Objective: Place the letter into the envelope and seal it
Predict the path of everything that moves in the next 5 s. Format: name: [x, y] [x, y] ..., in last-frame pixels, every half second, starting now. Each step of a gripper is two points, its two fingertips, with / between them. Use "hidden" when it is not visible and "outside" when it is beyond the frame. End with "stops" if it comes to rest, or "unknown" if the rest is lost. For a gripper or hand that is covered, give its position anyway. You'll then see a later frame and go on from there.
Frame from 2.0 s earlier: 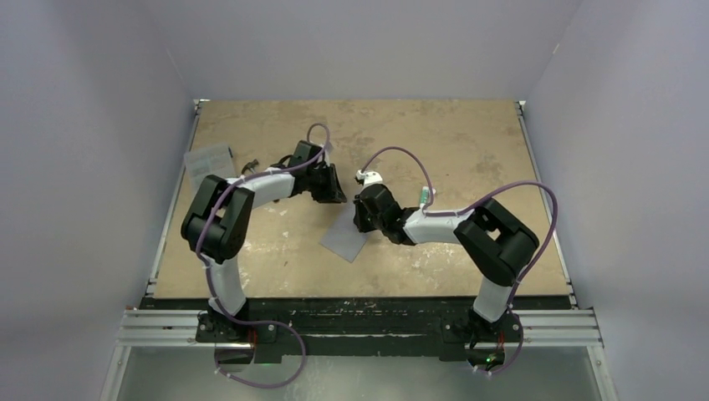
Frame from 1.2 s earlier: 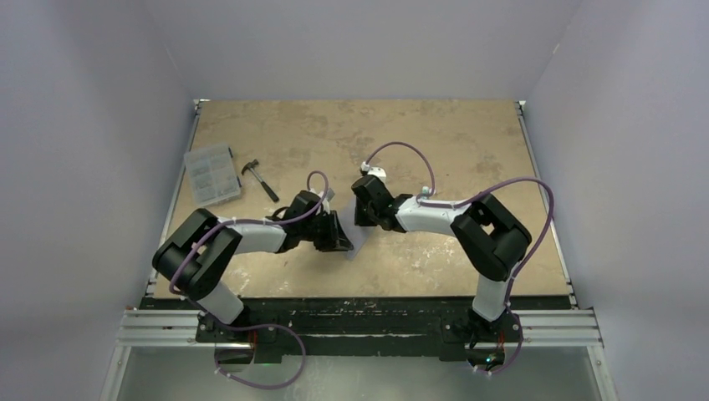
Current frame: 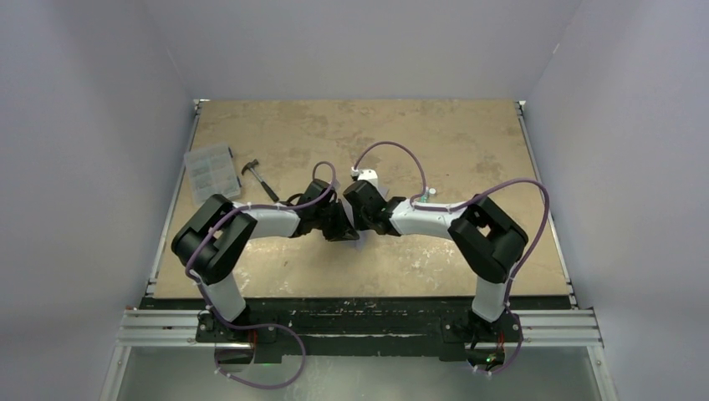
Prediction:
robot's left gripper: [354, 239]/[355, 238] [338, 234]/[341, 234] [351, 228]/[352, 227] [351, 234]/[352, 234] stops
robot's right gripper: [362, 220]/[363, 220] [358, 217]/[359, 217] [356, 218]/[357, 218] [356, 215]/[359, 215] [360, 208]/[360, 208] [361, 198]/[361, 198] [364, 183]/[366, 182] [357, 208]/[358, 207] [356, 214]/[357, 213] [357, 213]/[358, 213] [358, 200]/[359, 200]

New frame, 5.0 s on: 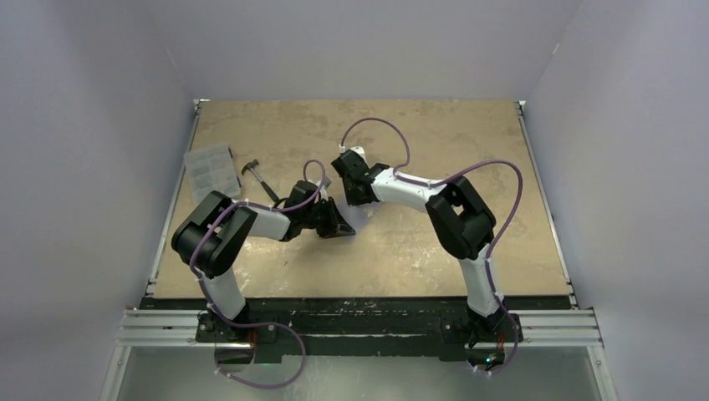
green and white glue stick: hidden [423, 198] [423, 198] [423, 198] [419, 198] [404, 171] [390, 147] [380, 143] [375, 144] stops
robot's left gripper: [351, 236]/[352, 236] [352, 232]/[353, 231] [347, 199]/[359, 195] [323, 172]/[346, 165] [318, 171]/[340, 164] [314, 171]/[338, 164] [360, 167]/[376, 167] [371, 148]/[378, 149] [378, 149]/[380, 149] [375, 157]/[377, 158] [370, 156]/[373, 158]
robot's right gripper: [358, 200]/[359, 200] [366, 185]/[368, 185] [398, 161]/[414, 164] [411, 192]/[426, 196] [414, 193]/[424, 195] [414, 190]/[419, 191] [386, 136]/[389, 137] [375, 132]/[377, 132] [371, 136]/[374, 136] [371, 133]/[381, 134] [366, 139]/[373, 140]

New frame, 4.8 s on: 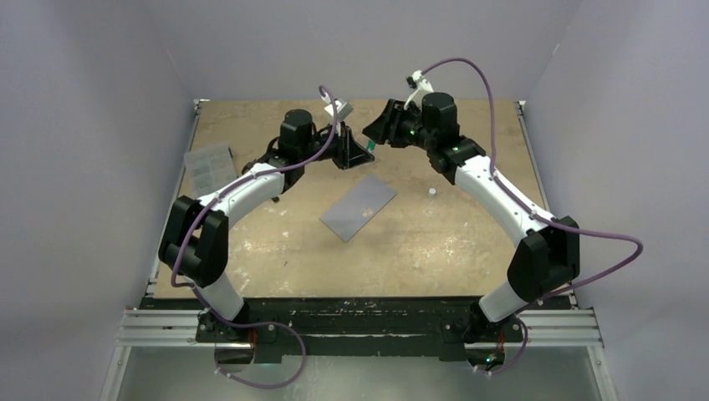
green and white glue stick: [372, 144] [371, 150] [372, 155] [372, 155] [361, 131] [359, 132] [359, 134] [365, 141] [365, 138] [356, 136] [352, 136]
robot's left gripper: [371, 154]/[373, 156] [371, 156]/[373, 158] [371, 157]/[373, 159] [373, 167]/[373, 170] [363, 136]/[366, 139] [358, 139]/[361, 141] [359, 142]/[362, 144] [367, 149]/[369, 152] [372, 149]/[373, 152] [357, 139]/[360, 142] [352, 145]/[355, 147]
robot's right gripper: [365, 130]/[378, 131] [364, 138]/[373, 139] [368, 138]/[372, 138] [366, 152]/[367, 149] [361, 120]/[377, 121] [360, 109]/[370, 111] [357, 121]/[362, 121] [361, 128]/[362, 128] [359, 134]/[364, 125] [346, 116]/[360, 116] [343, 115]/[359, 115]

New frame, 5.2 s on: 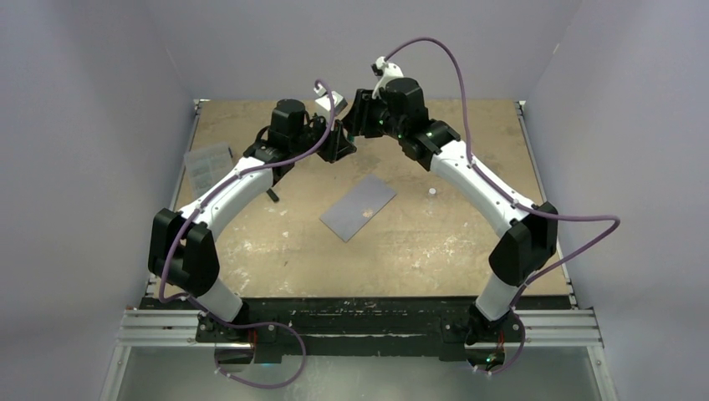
green and white glue stick: [351, 136] [351, 136] [355, 141] [363, 148] [360, 140] [355, 128] [353, 125] [353, 126] [355, 133] [359, 149] [359, 138]
robot's left gripper: [352, 145]/[355, 147] [353, 145]/[356, 148] [353, 144]/[356, 146] [366, 154]/[367, 158] [365, 147]/[366, 151] [353, 130]/[356, 133] [352, 133]/[355, 136] [353, 129]/[356, 132] [353, 129]/[355, 132] [360, 153]/[360, 157] [364, 144]/[364, 148]
robot's right gripper: [343, 121]/[357, 120] [347, 124]/[354, 123] [349, 125]/[350, 125] [364, 135]/[364, 134] [361, 135]/[368, 117] [352, 110]/[371, 110] [351, 109]/[354, 109] [350, 112]/[355, 112] [351, 111]/[352, 111] [354, 139]/[354, 137] [349, 130]/[354, 114]

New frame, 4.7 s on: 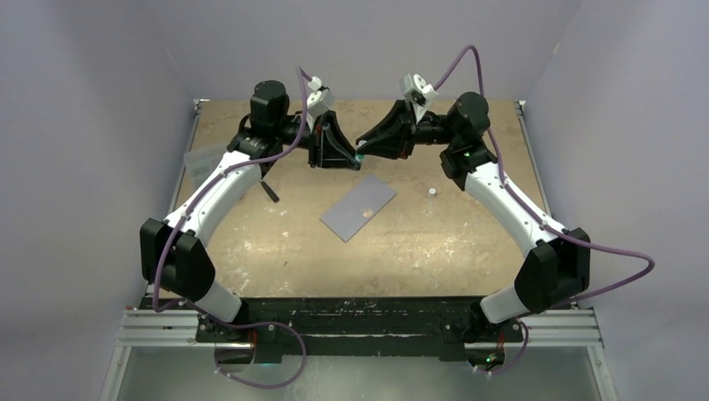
green and white glue stick: [360, 155] [358, 123] [356, 129] [354, 135] [355, 136] [354, 133] [352, 125] [341, 116] [338, 112] stops
robot's left gripper: [362, 159]/[360, 164] [359, 128]/[361, 132] [354, 125]/[357, 128] [360, 152]/[360, 156] [358, 139]/[358, 143] [358, 135]/[360, 143] [362, 134]/[363, 136] [347, 123]/[349, 121] [348, 117]/[349, 114] stops
robot's right gripper: [356, 148]/[356, 145] [352, 108]/[365, 104] [355, 105]/[356, 105] [348, 139]/[349, 136] [343, 128]/[347, 122] [345, 122]/[347, 121] [345, 119]/[356, 112] [349, 129]/[365, 124] [341, 123]/[355, 119] [339, 123]/[351, 119] [335, 123]/[348, 118]

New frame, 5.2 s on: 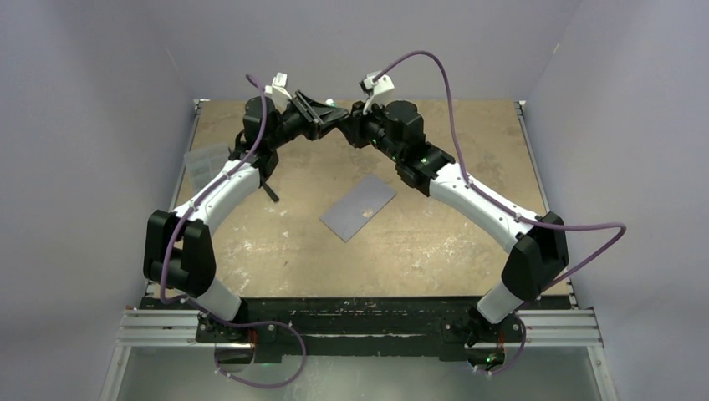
green and white glue stick: [336, 110] [338, 121] [341, 139] [340, 146] [331, 143] [316, 140] [314, 144] [315, 146] [317, 135] [320, 112] [325, 103]
small white cap: hidden hidden [432, 192] [432, 192] [432, 192] hidden [432, 192] hidden hidden [367, 116] [353, 117]
robot's left gripper: [346, 115]/[347, 112] [335, 120]/[340, 106] [341, 142]/[345, 136] [336, 144]/[337, 141] [334, 140]/[335, 139] [314, 140]/[317, 138] [314, 144]/[317, 143] [315, 147]/[318, 145] [318, 142]/[320, 140] [320, 105]/[321, 103] [325, 103]/[326, 101]
robot's right gripper: [341, 121]/[344, 120] [344, 127]/[346, 126] [343, 142]/[344, 140] [344, 148]/[345, 145] [339, 158]/[353, 132] [384, 143]/[409, 142] [424, 184]/[441, 187] [429, 189]/[439, 191] [423, 183]/[427, 184] [382, 118]/[384, 119] [355, 115]/[356, 115]

